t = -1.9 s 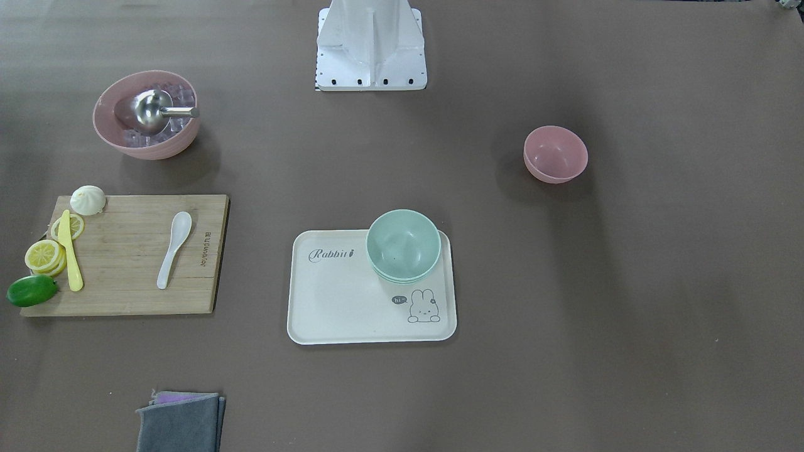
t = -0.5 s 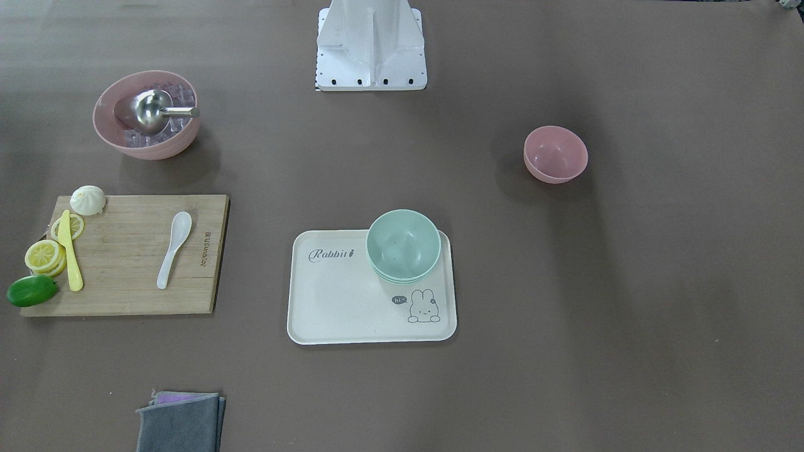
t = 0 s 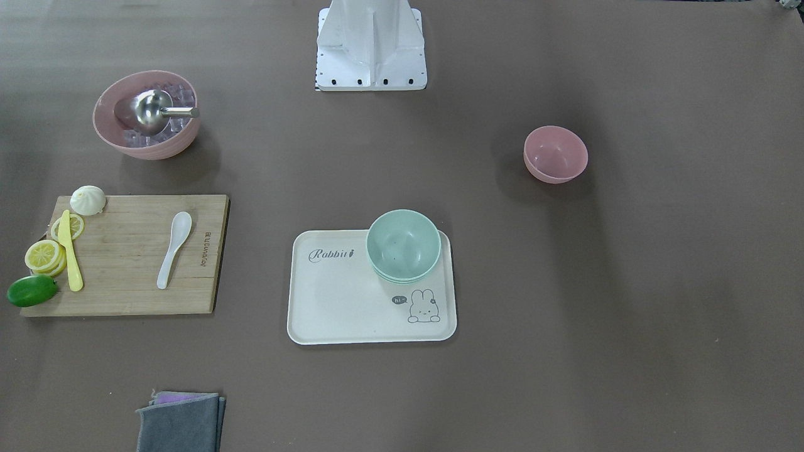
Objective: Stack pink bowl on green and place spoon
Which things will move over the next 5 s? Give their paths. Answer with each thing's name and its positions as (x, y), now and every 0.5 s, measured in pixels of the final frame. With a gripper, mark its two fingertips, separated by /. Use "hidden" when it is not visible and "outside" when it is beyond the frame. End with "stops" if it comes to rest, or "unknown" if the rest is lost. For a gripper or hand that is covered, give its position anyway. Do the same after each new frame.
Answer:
robot's left gripper: outside outside outside outside outside outside outside outside outside outside/(783, 196) (761, 191)/(714, 189)

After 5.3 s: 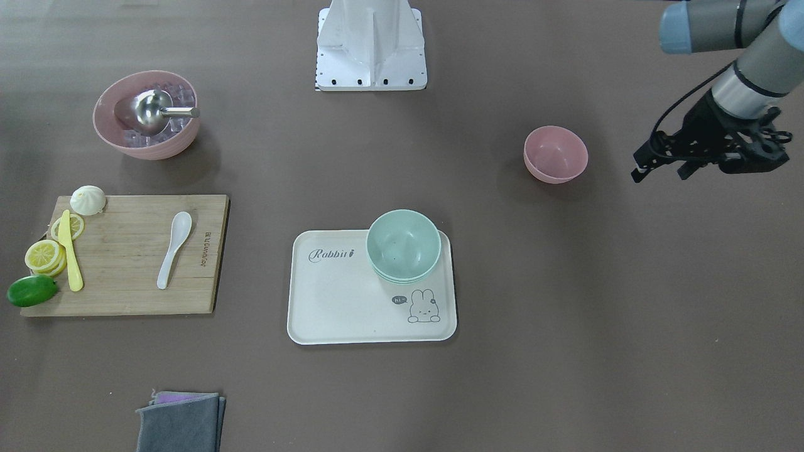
small pink bowl: (555, 154) (555, 154) (555, 154) (555, 154) (560, 146) (567, 135) (572, 139) (557, 156) (521, 173) (485, 189) (480, 188)
robot's left gripper: (679, 177)/(636, 179) (648, 157)/(612, 156) (609, 151)/(575, 151) (601, 153)/(572, 154) (590, 157)/(578, 157) (582, 141)/(580, 141) (608, 134)/(607, 134) (588, 156)/(587, 156) (542, 174)/(540, 175) (520, 180)/(518, 180) (517, 179)/(515, 179)
robot's right gripper: outside outside outside outside outside outside (47, 206)/outside (156, 237)/(107, 233) (191, 257)/(144, 255) (195, 258)/(151, 255) (183, 259)/(163, 258)

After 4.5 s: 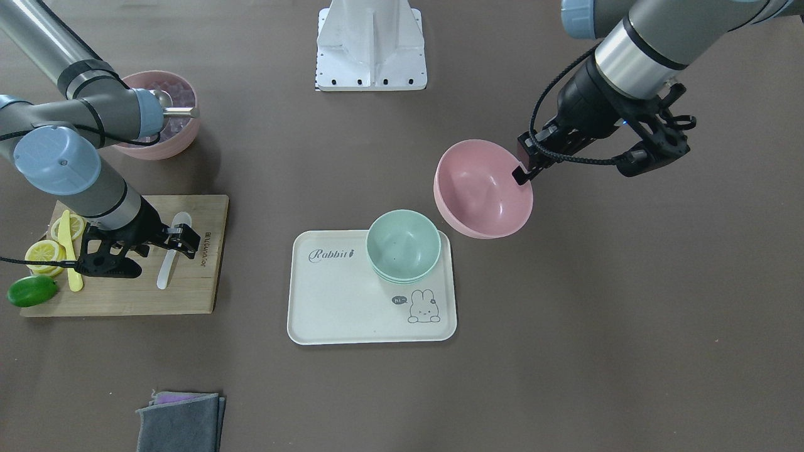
small pink bowl: (484, 190) (480, 188) (474, 187) (445, 203) (416, 219) (405, 229) (407, 235) stops
white spoon: (175, 246) (172, 247) (170, 247) (178, 247) (187, 247) (192, 247) (195, 247) stops
robot's left gripper: (520, 180)/(518, 180) (516, 179)/(515, 179) (513, 177)/(511, 177) (495, 175)/(493, 175) (449, 204)/(447, 204) (437, 225)/(436, 225) (439, 233)/(438, 233) (440, 235)/(438, 235) (436, 231)/(435, 232) (435, 230)/(433, 230) (448, 227)/(426, 233)
robot's right gripper: (195, 258)/(152, 255) (182, 260)/(164, 258) (175, 262)/(167, 262) (173, 267)/(164, 266) (191, 265)/(183, 264) (197, 262)/(189, 262) (202, 263)/(193, 262) stops

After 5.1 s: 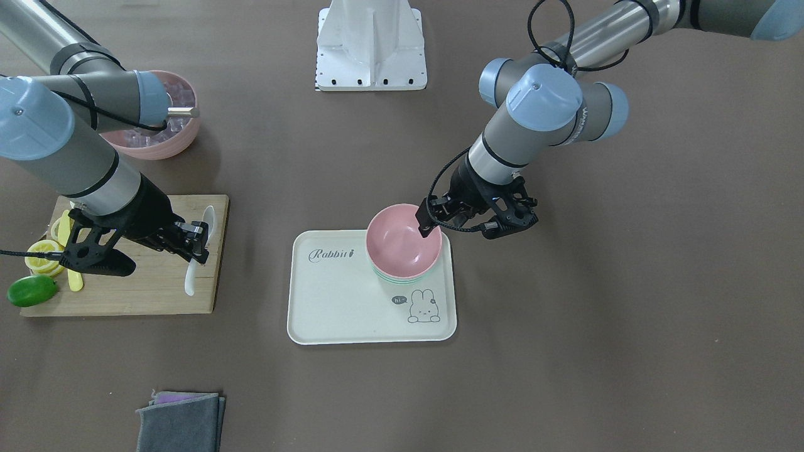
white spoon: (200, 246) (266, 244) (333, 242) (383, 243) (389, 255) (394, 262) stops
robot's left gripper: (451, 227)/(425, 233) (525, 226)/(487, 236) (660, 219)/(621, 224) (678, 218)/(639, 223) (677, 219)/(639, 224) (681, 224)/(642, 230) (691, 230)/(650, 234) (693, 233)/(653, 238) (767, 232)/(721, 236) outside outside
robot's right gripper: (207, 263)/(198, 262) (255, 256)/(247, 255) (346, 247)/(337, 247) (393, 260)/(385, 260) (397, 260)/(387, 260) (398, 249)/(351, 247) (253, 252)/(199, 249) (82, 253)/(15, 262) outside outside outside

